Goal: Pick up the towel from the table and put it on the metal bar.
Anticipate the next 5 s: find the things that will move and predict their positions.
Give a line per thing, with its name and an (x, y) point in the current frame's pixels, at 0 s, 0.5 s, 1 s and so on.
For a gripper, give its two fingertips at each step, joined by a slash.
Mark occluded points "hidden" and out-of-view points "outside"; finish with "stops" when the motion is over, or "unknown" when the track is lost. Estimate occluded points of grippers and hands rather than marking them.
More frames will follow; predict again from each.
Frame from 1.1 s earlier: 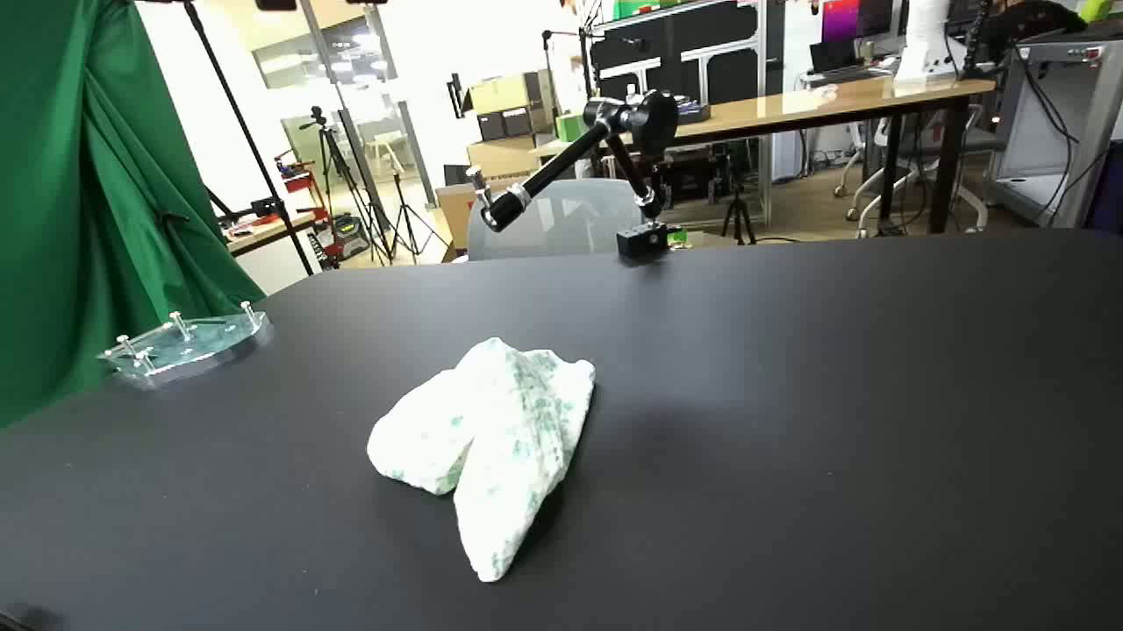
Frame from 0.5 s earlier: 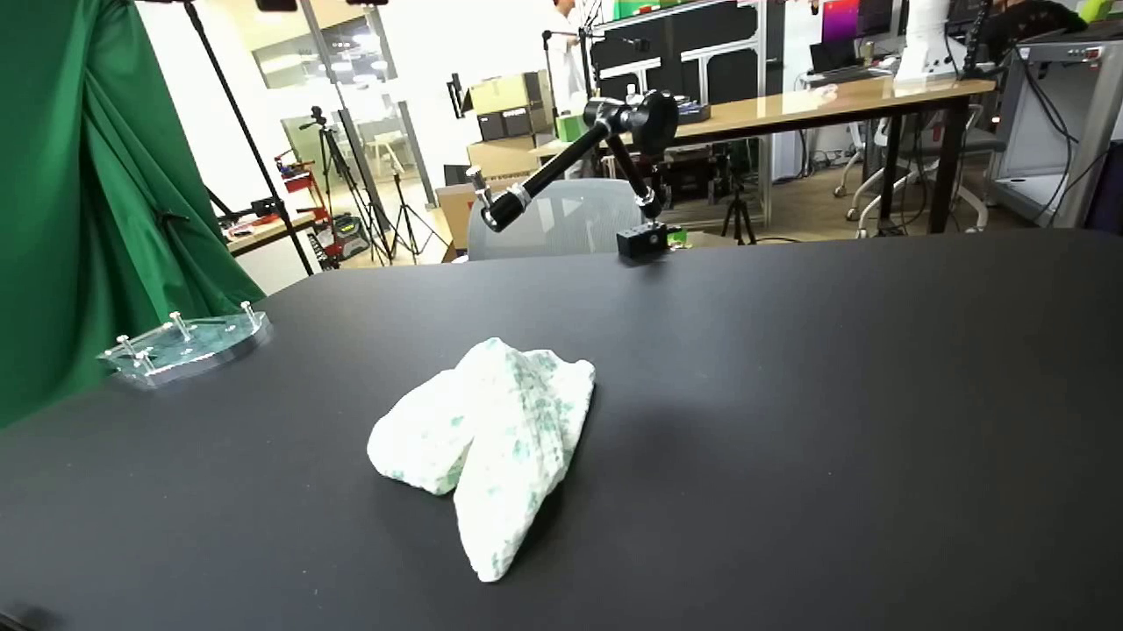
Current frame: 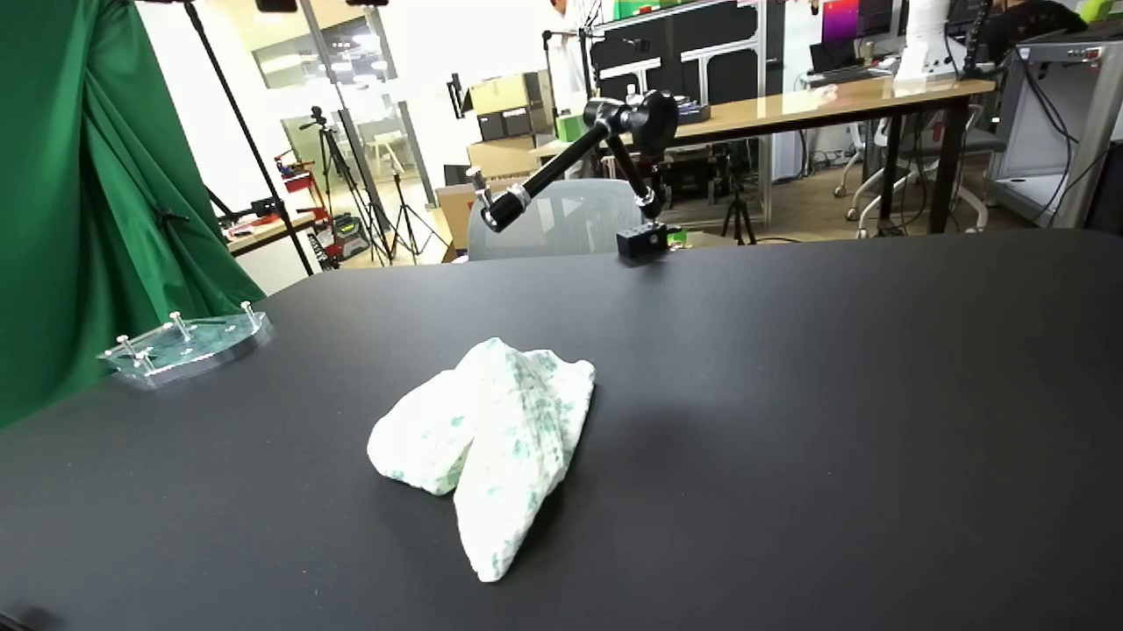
white towel with green pattern: (493, 438) (493, 438) (493, 438) (493, 438) (493, 438) (493, 438) (493, 438) (490, 437) (477, 353) (467, 231) (466, 165)
gripper: (368, 2)/(284, 11) (464, 84)/(374, 86) (548, 208)/(455, 210) (556, 270)/(454, 273) (553, 278)/(451, 281) (548, 321)/(446, 321) (533, 362)/(465, 359) (502, 372)/(488, 372) (466, 256)/(464, 256) (428, 104)/(426, 104) (418, 18)/(416, 19)

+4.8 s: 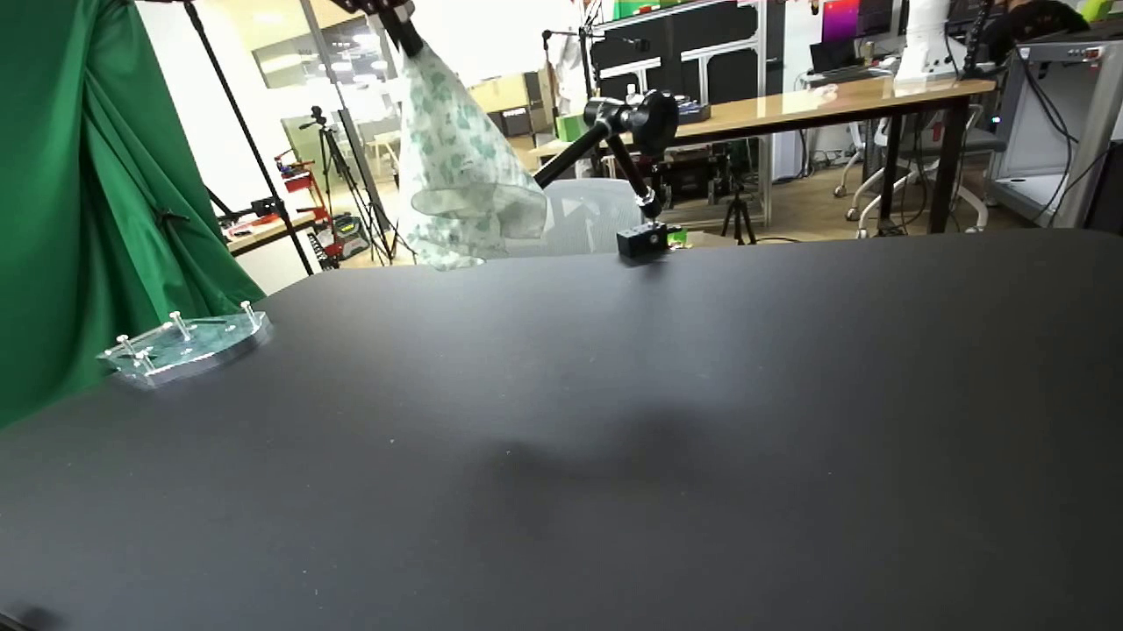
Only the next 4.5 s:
white towel with green pattern: (460, 174) (474, 152) (488, 130) (502, 112) (487, 143) (469, 171) (468, 186) (475, 196) (485, 215) (496, 238)
gripper: (416, 51)/(414, 52) outside outside outside (465, 34)/(464, 34) (441, 63)/(439, 63) (428, 101)/(426, 101) (453, 97)/(451, 97) (494, 101)/(492, 101) (492, 132)/(462, 125)

